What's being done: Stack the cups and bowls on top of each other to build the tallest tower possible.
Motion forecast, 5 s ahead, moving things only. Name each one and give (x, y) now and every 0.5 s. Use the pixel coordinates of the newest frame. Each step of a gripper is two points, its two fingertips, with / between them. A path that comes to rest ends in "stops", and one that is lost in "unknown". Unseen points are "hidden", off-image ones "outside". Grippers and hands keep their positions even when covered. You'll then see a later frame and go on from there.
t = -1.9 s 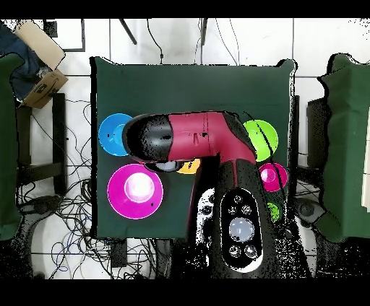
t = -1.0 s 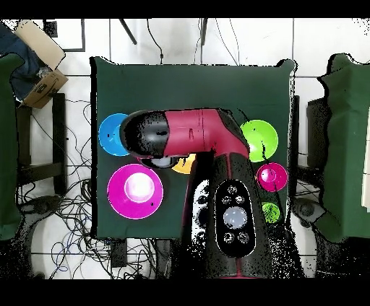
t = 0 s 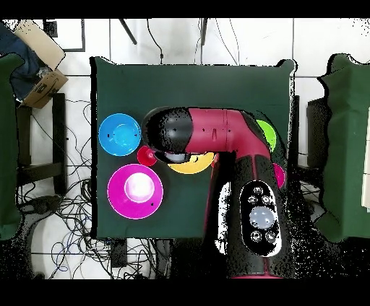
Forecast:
gripper: (180, 140)/(193, 143) (180, 140)/(193, 143) (178, 140)/(191, 142) (171, 142)/(184, 144) (163, 143)/(176, 145) (161, 143)/(174, 144) (160, 141)/(173, 142) (160, 145)/(173, 147) (161, 149)/(173, 151) (162, 153)/(174, 154) (163, 153)/(174, 155)

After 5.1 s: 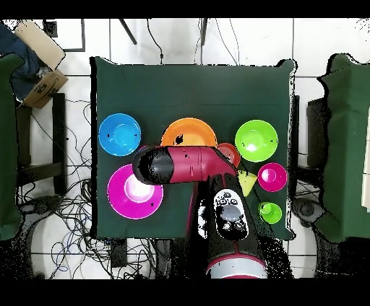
gripper: (163, 154)/(175, 155) (164, 160)/(176, 162) (164, 164)/(175, 166) (162, 167)/(173, 168) (163, 169)/(174, 170) (164, 168)/(175, 169) (170, 170)/(181, 171) (171, 172)/(181, 174) (175, 169)/(186, 172) (174, 172)/(186, 175) (173, 167)/(185, 170)

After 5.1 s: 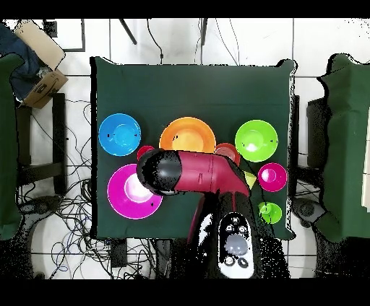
gripper: (173, 168)/(185, 171) (169, 184)/(181, 187) (167, 196)/(180, 199) (159, 193)/(171, 196) (147, 197)/(160, 199) (150, 196)/(162, 198) (154, 191)/(165, 193) (157, 196)/(168, 198) (160, 200)/(171, 202) (160, 198)/(170, 200) (156, 196)/(166, 197)

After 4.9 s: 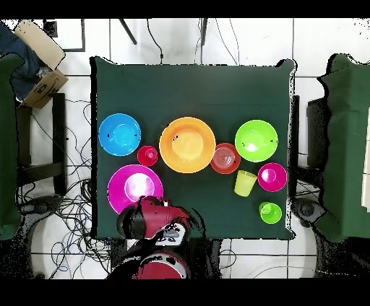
gripper: (156, 196)/(166, 198) (157, 195)/(167, 196) (161, 193)/(172, 195) (163, 193)/(173, 195) stops

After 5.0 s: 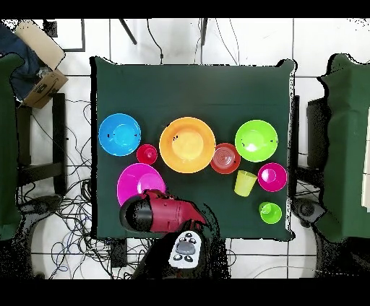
large magenta bowl: (142, 190) (145, 189) (146, 181) (144, 182) (142, 183) (142, 180) (142, 175) (142, 170) (145, 167) (152, 163) (156, 155)
small red cup: (147, 155) (147, 154) (150, 144) (156, 137) stops
gripper: (165, 193)/(166, 194) (164, 191)/(164, 191) (164, 189)/(164, 189) (163, 190)/(163, 190) (162, 190)/(162, 190) (161, 188)/(161, 188) (161, 184)/(161, 184) (163, 179)/(163, 179) (166, 176)/(166, 176) (174, 172)/(174, 172) (179, 164)/(179, 164)

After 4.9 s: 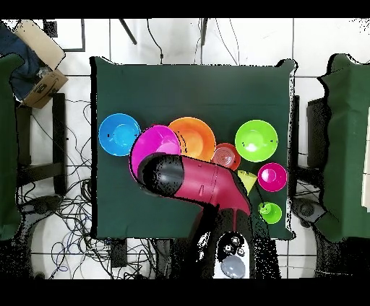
large magenta bowl: (156, 156) (158, 151) (159, 151) (161, 150) (164, 145) (166, 141) (168, 138) (170, 138) (175, 138) stops
gripper: (178, 166)/(178, 166) (179, 160)/(179, 160) (181, 159)/(181, 159) (184, 157)/(184, 157) (186, 154)/(186, 154) (191, 150)/(191, 150) (191, 148)/(191, 148) (192, 148)/(192, 148) (198, 148)/(198, 148) stops

